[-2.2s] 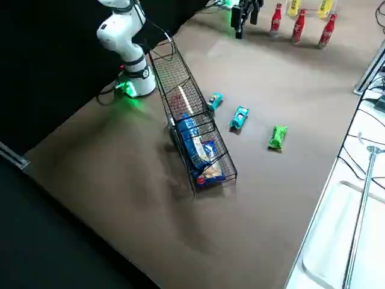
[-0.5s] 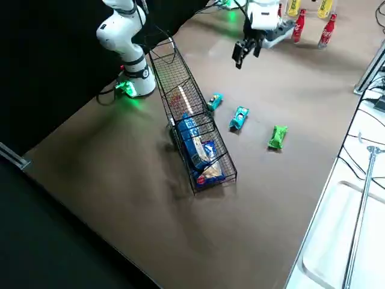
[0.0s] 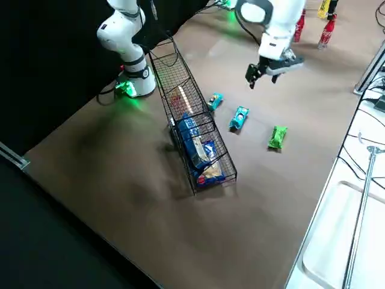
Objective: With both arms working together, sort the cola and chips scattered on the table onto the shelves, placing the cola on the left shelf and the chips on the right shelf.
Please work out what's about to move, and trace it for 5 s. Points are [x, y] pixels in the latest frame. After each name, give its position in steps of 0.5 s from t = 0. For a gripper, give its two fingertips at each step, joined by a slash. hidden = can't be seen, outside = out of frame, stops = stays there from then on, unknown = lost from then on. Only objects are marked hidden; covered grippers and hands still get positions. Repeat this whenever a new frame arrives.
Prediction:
green chip bag: [277, 137] [277, 137] [277, 136] [278, 135] [278, 133] [267, 114] [250, 91] [226, 88] [202, 85] [193, 94] [187, 102]
robot's left gripper: [331, 18]/[334, 11] [333, 18]/[335, 13] [334, 18]/[335, 14] [333, 19]/[334, 16] [333, 19]/[334, 16] outside outside outside outside outside outside
robot's right gripper: [254, 89]/[274, 85] [268, 111]/[288, 112] [265, 129]/[283, 132] [266, 132]/[283, 134] [273, 134]/[278, 135] [272, 119]/[276, 119] [248, 90]/[252, 90] [215, 73]/[219, 74] [194, 79]/[199, 79] [189, 90]/[195, 90] [186, 91]/[199, 93]

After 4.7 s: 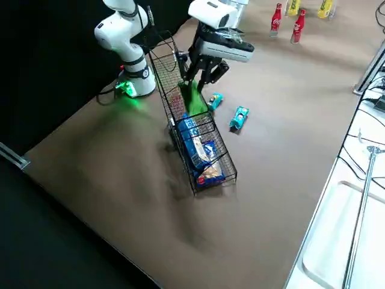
green chip bag: [192, 99] [185, 103] stops
teal chip bag: [239, 118] [239, 118] [239, 118] [239, 118] [239, 118] [240, 120] [242, 122] [242, 114] [241, 97] [241, 81] [221, 58]
robot's left gripper: outside outside outside outside outside outside outside outside outside outside [301, 8]/[307, 3]
robot's right gripper: [188, 91]/[196, 92] [190, 89]/[203, 91] [219, 61]/[232, 63] [231, 87]/[244, 92] [233, 104]/[244, 108] [233, 110]/[243, 114] [237, 114]/[244, 116] [243, 120]/[243, 121] [252, 114]/[252, 114] [244, 87]/[245, 88] [215, 45]/[216, 46]

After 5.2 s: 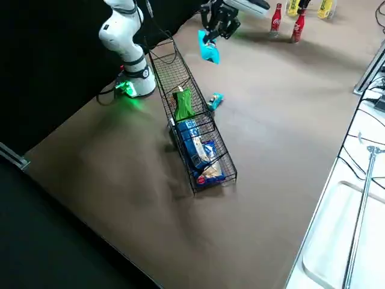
teal chip bag: [209, 47] [196, 57] [183, 68] [182, 72] [181, 77] stops
robot's left gripper: [300, 12]/[306, 7] [300, 16]/[303, 12] [300, 15]/[303, 13] [302, 15]/[304, 13] outside outside outside outside outside outside outside
robot's right gripper: [206, 42]/[207, 43] [184, 49]/[185, 50] [182, 62]/[183, 63] [181, 68]/[186, 69] [185, 63]/[193, 66] [196, 59]/[203, 61] [219, 59]/[230, 61] [223, 85]/[233, 90] [220, 87]/[228, 92] [210, 96]/[218, 101] [214, 98]/[215, 99]

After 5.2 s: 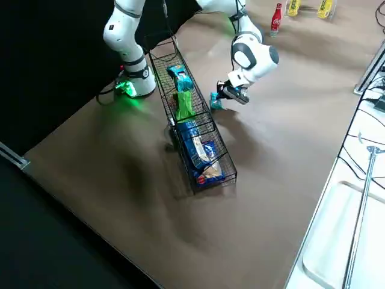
teal chip bag: [216, 101] [237, 74] [222, 43] [205, 25] [193, 36] [180, 46] [172, 53] [170, 56] stops
robot's left gripper: outside outside [286, 5]/outside [279, 10]/[284, 4] [277, 11]/[281, 6] [277, 10]/[280, 7] [277, 10]/[279, 7] outside outside outside outside
robot's right gripper: [218, 98]/[219, 99] [238, 73]/[238, 73] [236, 34]/[237, 34] [197, 22]/[198, 22] [181, 43]/[182, 43] [173, 47]/[174, 47] [171, 47]/[176, 48] [168, 40]/[191, 43] [186, 35]/[210, 35] [220, 38]/[242, 31] [231, 41]/[253, 33]

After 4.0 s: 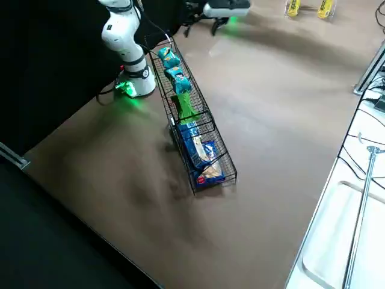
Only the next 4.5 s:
robot's right gripper: [186, 35]/[210, 35] [220, 38]/[242, 31] [231, 41]/[253, 33] [239, 42]/[257, 31] [246, 49]/[260, 35] [243, 47]/[255, 32] [233, 38]/[247, 23] [228, 40]/[242, 25] [225, 40]/[239, 26] [225, 39]/[239, 25]

